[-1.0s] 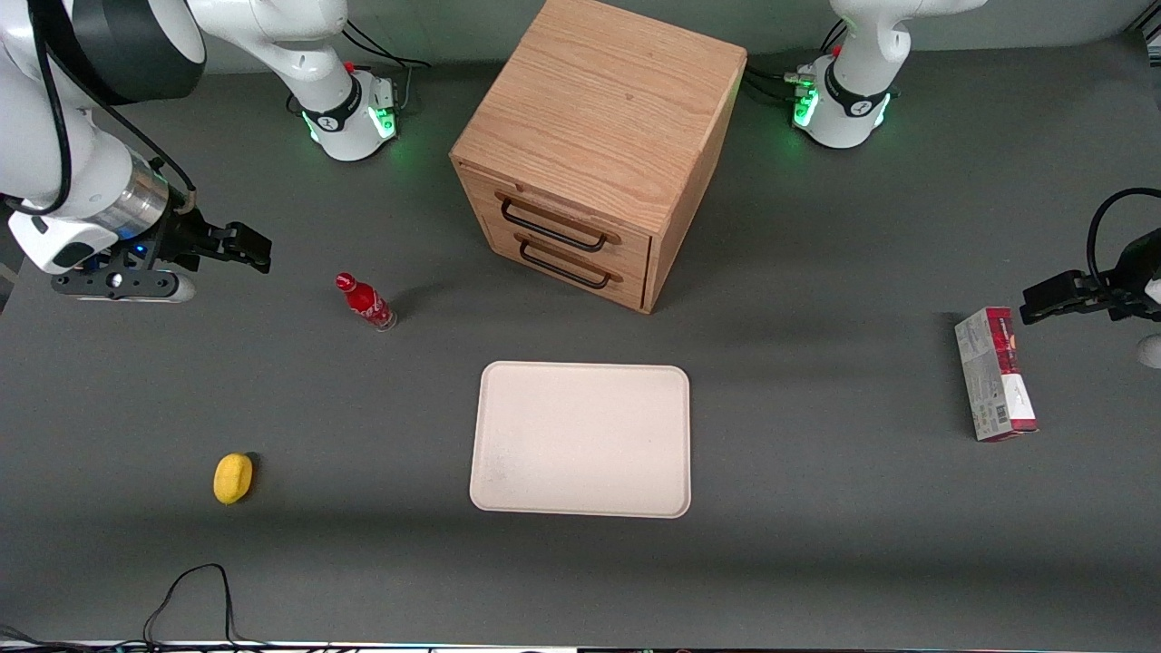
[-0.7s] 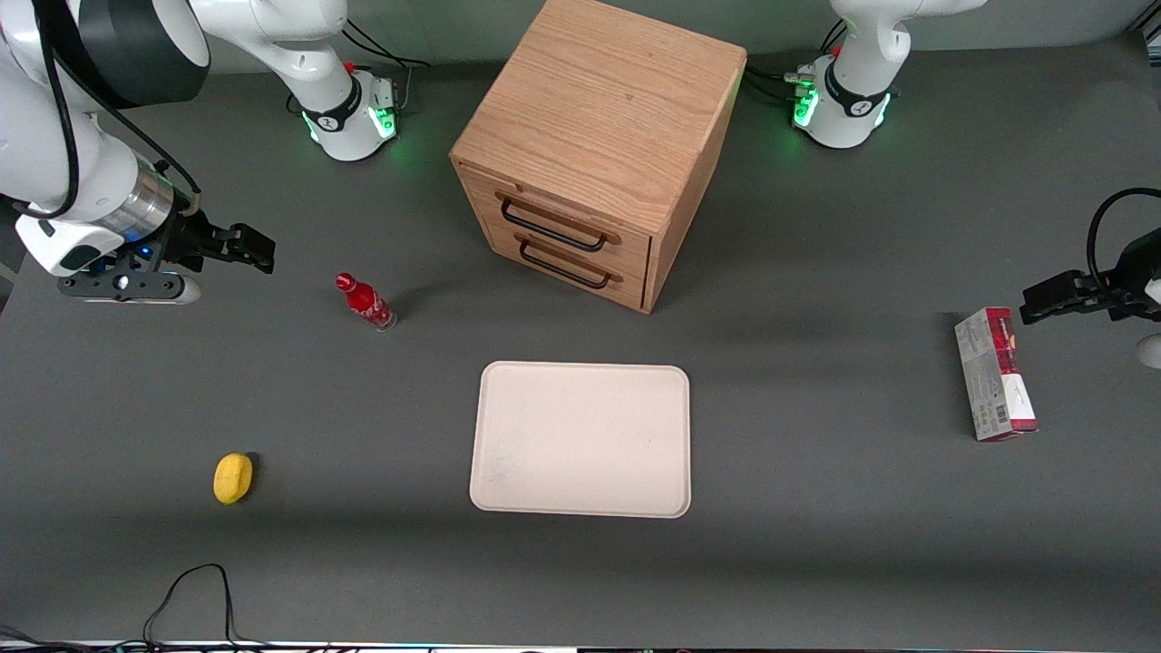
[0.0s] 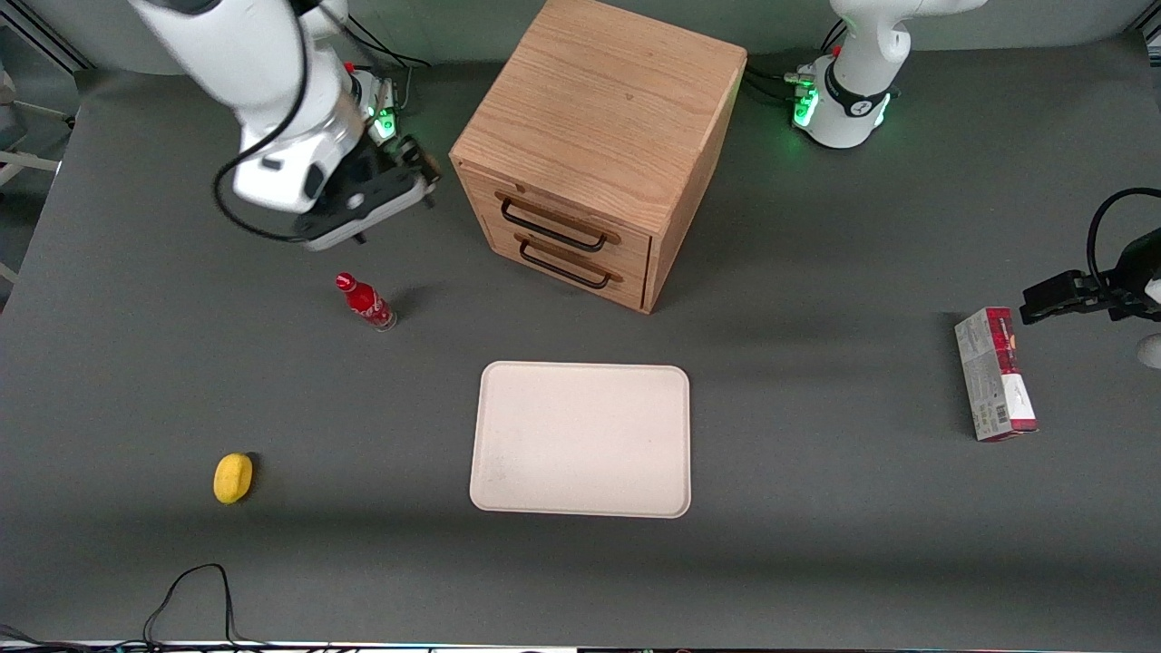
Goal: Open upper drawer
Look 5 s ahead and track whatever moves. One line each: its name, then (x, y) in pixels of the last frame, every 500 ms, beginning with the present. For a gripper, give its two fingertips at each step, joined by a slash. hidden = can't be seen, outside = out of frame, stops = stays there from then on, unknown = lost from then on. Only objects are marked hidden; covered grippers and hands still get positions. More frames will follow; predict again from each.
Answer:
wooden upper drawer with black handle: (588, 149) (588, 149) (588, 149) (588, 149) (588, 149) (587, 150) (571, 184) (549, 228) (536, 254) (529, 269) (524, 279)
gripper: (359, 239)/(423, 207) (445, 221)/(489, 171) (503, 259)/(525, 203) (522, 268)/(542, 213) (536, 275)/(555, 221) (531, 287)/(550, 234) (510, 319)/(530, 266) (468, 366)/(493, 313) (436, 401)/(466, 349) (398, 431)/(433, 378) (307, 407)/(359, 355)

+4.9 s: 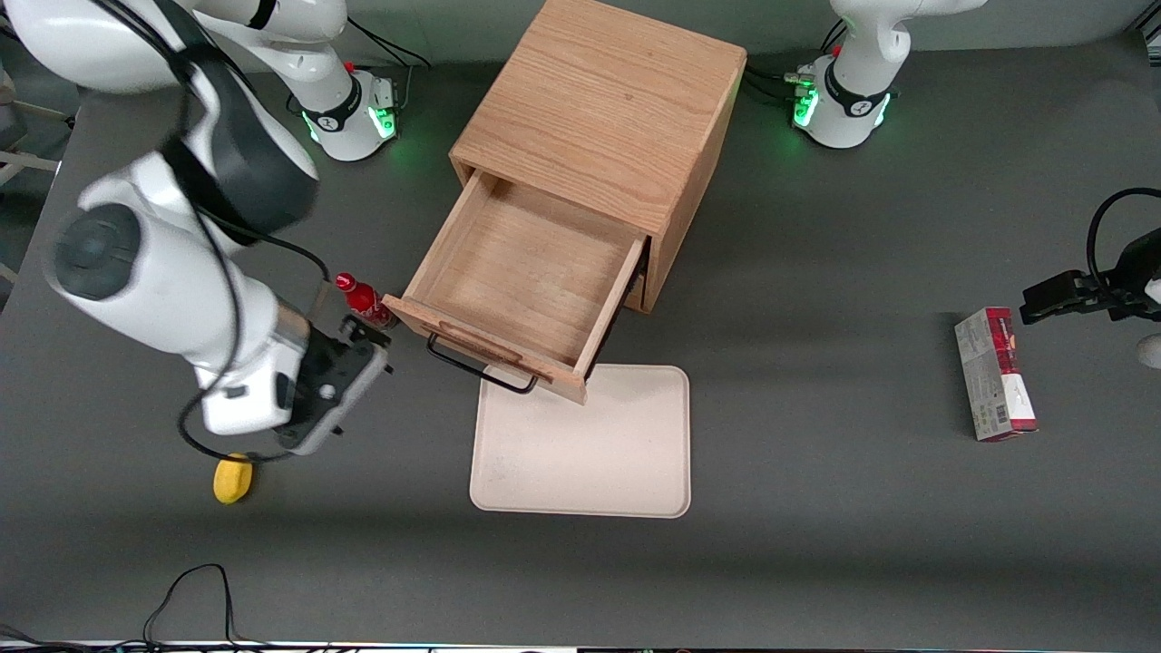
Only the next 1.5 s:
gripper: (338, 428)/(385, 372) (230, 313)/(296, 286) (162, 245)/(227, 234) (163, 244)/(227, 238)

